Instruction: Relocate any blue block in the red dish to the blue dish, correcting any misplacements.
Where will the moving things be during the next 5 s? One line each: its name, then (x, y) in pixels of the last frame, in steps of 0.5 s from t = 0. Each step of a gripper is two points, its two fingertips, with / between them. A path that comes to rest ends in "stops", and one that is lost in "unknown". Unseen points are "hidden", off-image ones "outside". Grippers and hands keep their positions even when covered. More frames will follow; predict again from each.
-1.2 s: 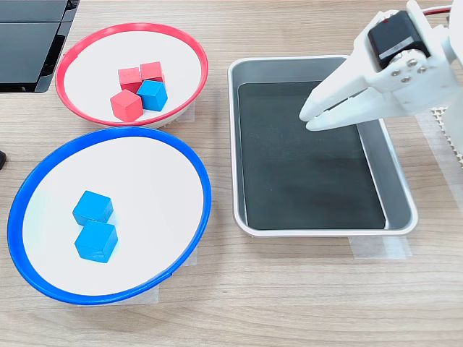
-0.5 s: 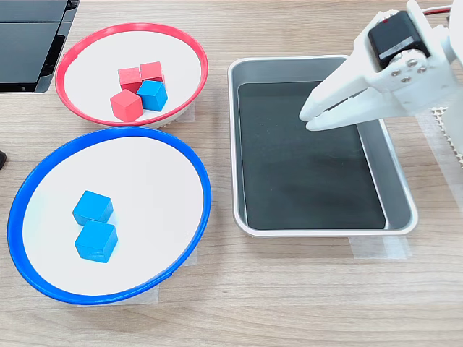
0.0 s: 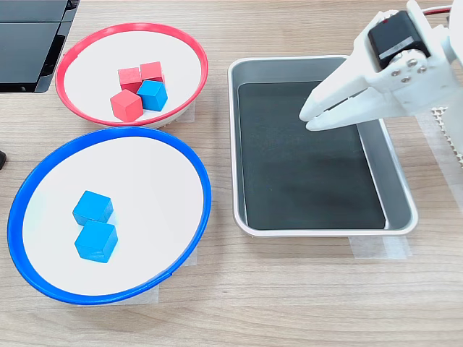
white robot gripper: (302, 118)/(307, 127) (302, 118)/(307, 127) (301, 108)/(307, 118) (274, 58)/(283, 70) (166, 6)/(182, 19) (143, 45)/(172, 64) (135, 66)/(169, 84) (139, 80)/(174, 98) (136, 85)/(170, 101) (135, 87)/(165, 102) (132, 97)/(160, 111)

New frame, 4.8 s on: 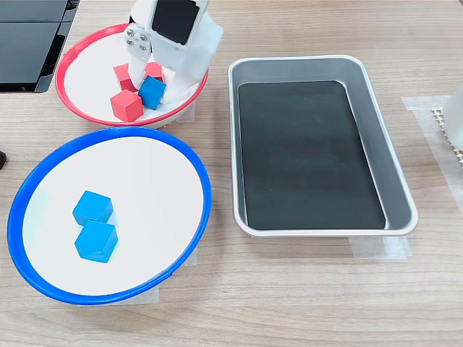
blue block: (152, 93) (142, 115) (131, 138) (121, 160) (124, 176) (126, 193) (129, 205) stops
white robot gripper: (137, 87)/(163, 102) (124, 110)/(156, 124) (111, 133)/(148, 147) (98, 156)/(141, 169) (98, 162)/(149, 170) (99, 168)/(157, 171) (116, 165)/(175, 166) (199, 130)/(234, 136) (281, 96)/(292, 105) (300, 99)/(306, 110) (302, 110)/(307, 120)

